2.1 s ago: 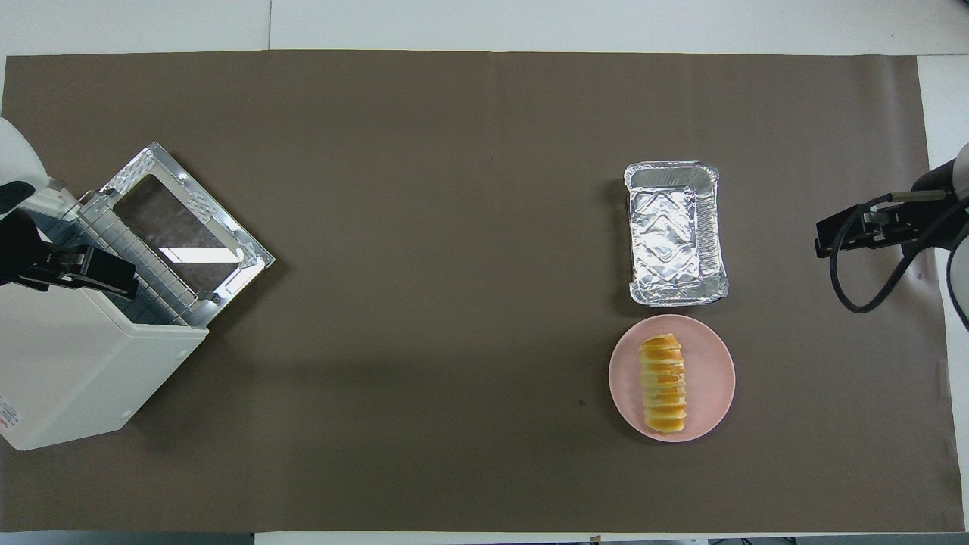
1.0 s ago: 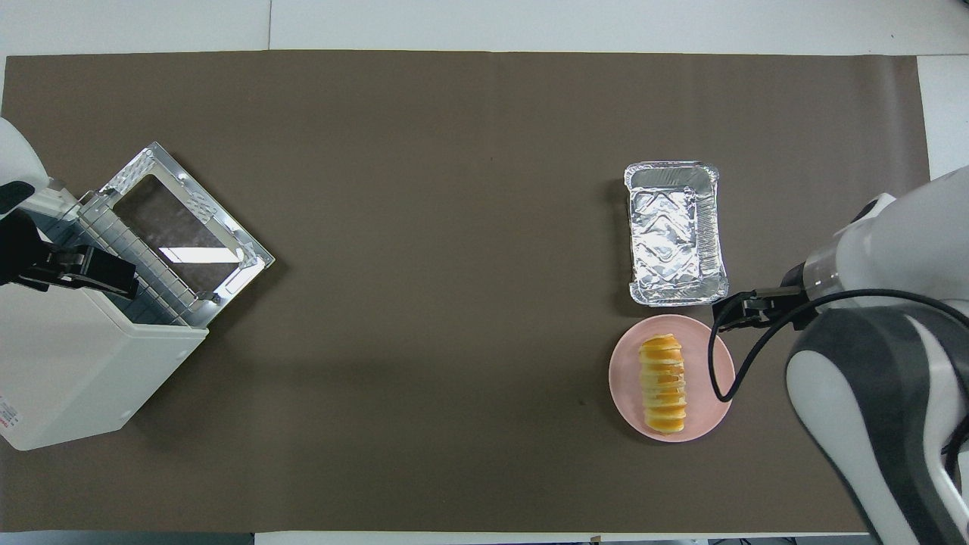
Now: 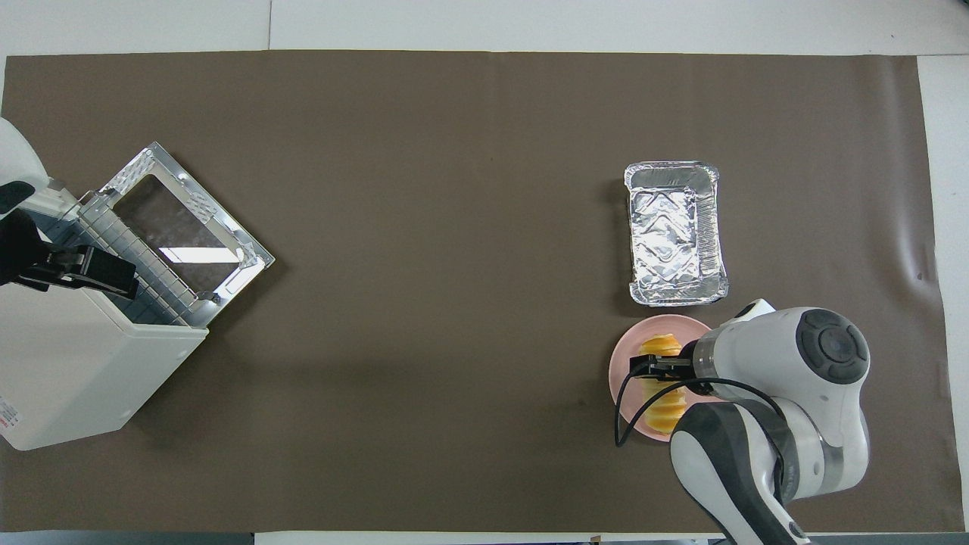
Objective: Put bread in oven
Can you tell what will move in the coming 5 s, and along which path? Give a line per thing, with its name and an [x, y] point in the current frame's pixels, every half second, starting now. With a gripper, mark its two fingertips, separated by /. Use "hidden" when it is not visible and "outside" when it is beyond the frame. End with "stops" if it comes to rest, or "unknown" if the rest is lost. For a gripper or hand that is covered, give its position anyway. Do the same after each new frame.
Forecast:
yellow bread loaf: [663, 383] [659, 383] [666, 372] [689, 316] [692, 249] [659, 235] [656, 235] [656, 235] [657, 235] [656, 231] [600, 208]
aluminium foil tray: [675, 233] [675, 233] [675, 233] [675, 233] [675, 233] [675, 233] [674, 233] [674, 233] [675, 233] [674, 230] [611, 207]
robot's right gripper: [690, 377]/[638, 372] [666, 381]/[637, 378] [657, 380]/[649, 379] [712, 308]/[705, 308] [683, 226]/[676, 226] [662, 230]/[655, 230] [670, 230]/[645, 229] [731, 210]/[679, 207] [732, 234]/[692, 233] [709, 234]/[708, 234] [653, 203]/[652, 203]

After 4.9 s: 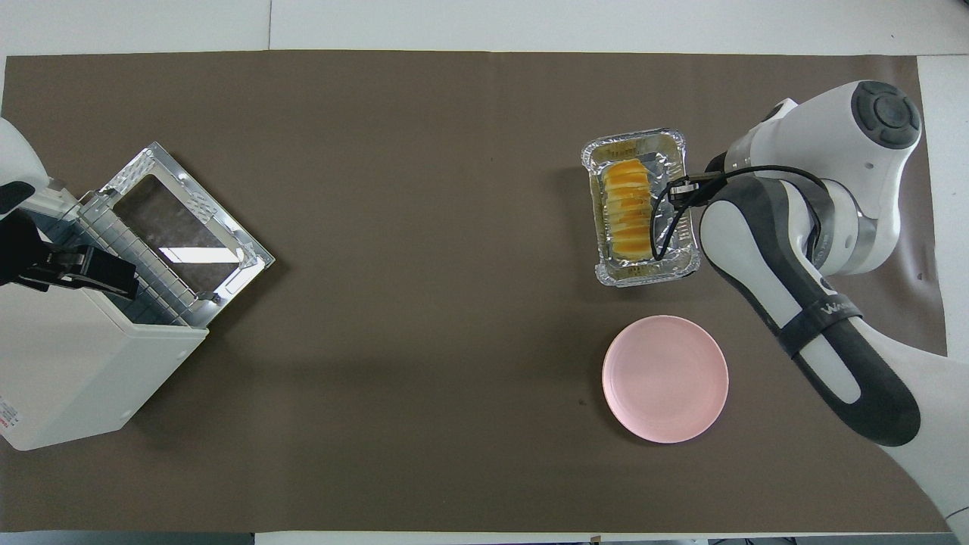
yellow bread loaf: [628, 209] [523, 214] [480, 233] [461, 242] stops
aluminium foil tray: [640, 207] [531, 212] [485, 232] [466, 242] stops
robot's right gripper: [678, 205]/[677, 205] [552, 207]/[551, 207] [508, 231]/[507, 231] [518, 241]/[503, 241] [623, 202]/[561, 202] [778, 198]/[707, 202] [842, 239]/[769, 241] [859, 250]/[784, 250] [880, 247]/[804, 244] stops

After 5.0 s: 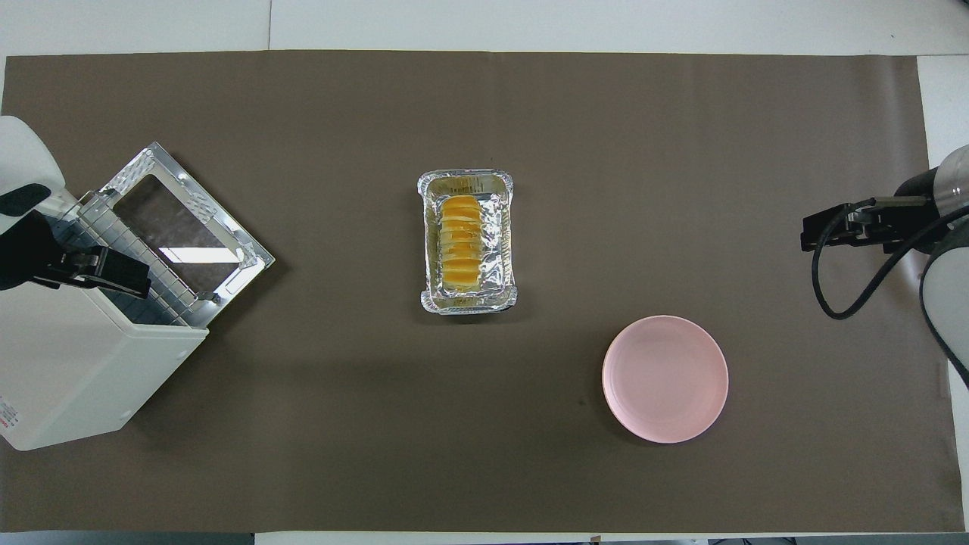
yellow bread loaf: [460, 242] [460, 242] [460, 242] [460, 242] [460, 242] [460, 242] [460, 242] [458, 244] [395, 232] [294, 225] [221, 217]
aluminium foil tray: [466, 242] [466, 242] [466, 242] [466, 242] [466, 242] [466, 242] [466, 242] [462, 242] [401, 231] [297, 222] [224, 214]
robot's left gripper: [138, 287]/[55, 280] [299, 249]/[219, 239] [489, 210]/[424, 218] [528, 215]/[470, 228] [529, 229]/[475, 241] [527, 242]/[492, 249] [517, 253]/[493, 258] [499, 249]/[499, 250] [446, 226]/[445, 227] [344, 208]/[343, 209] [272, 194]/[271, 195]

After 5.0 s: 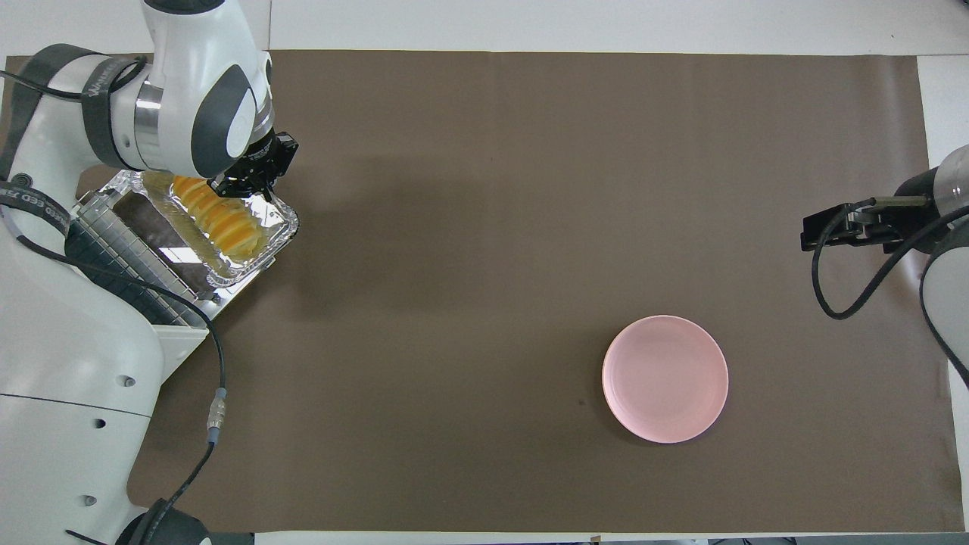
yellow bread loaf: [216, 216] [147, 211] [100, 230] [106, 247] [112, 261] [100, 266] [93, 269] stops
aluminium foil tray: [220, 213] [146, 211] [100, 227] [108, 243] [114, 255] [103, 257] stops
robot's left gripper: [268, 194]/[267, 195] [196, 192]/[195, 193] [155, 218]/[154, 219] [168, 231]/[167, 231] [154, 241]/[153, 242] [141, 247]/[140, 248] [132, 252]/[131, 253] [147, 234]/[112, 256] [154, 223]/[92, 248] [140, 199]/[66, 210] [112, 208]/[30, 214]

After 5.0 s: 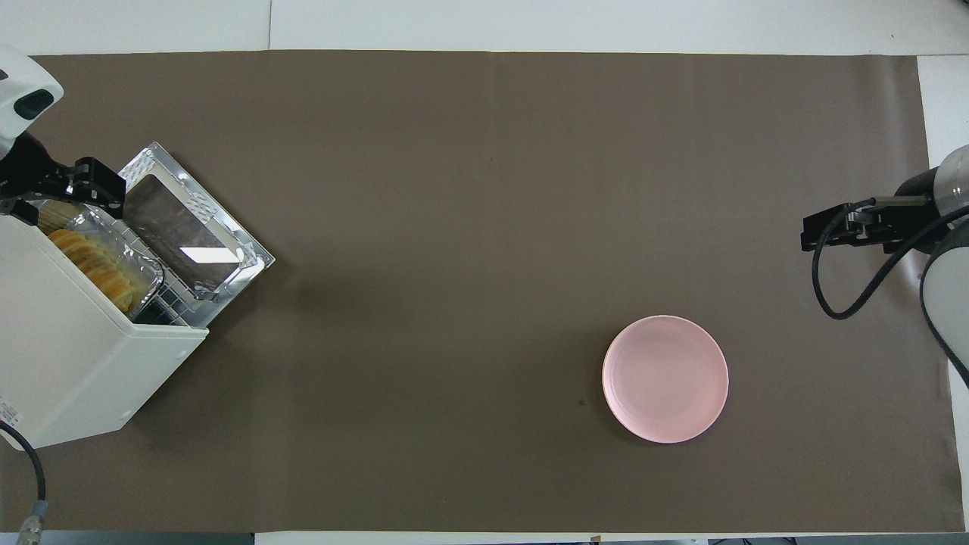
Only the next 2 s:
robot's left gripper: [112, 210]/[32, 217] [69, 269]/outside [88, 274]/outside [97, 265]/[12, 263] [101, 259]/[15, 257]

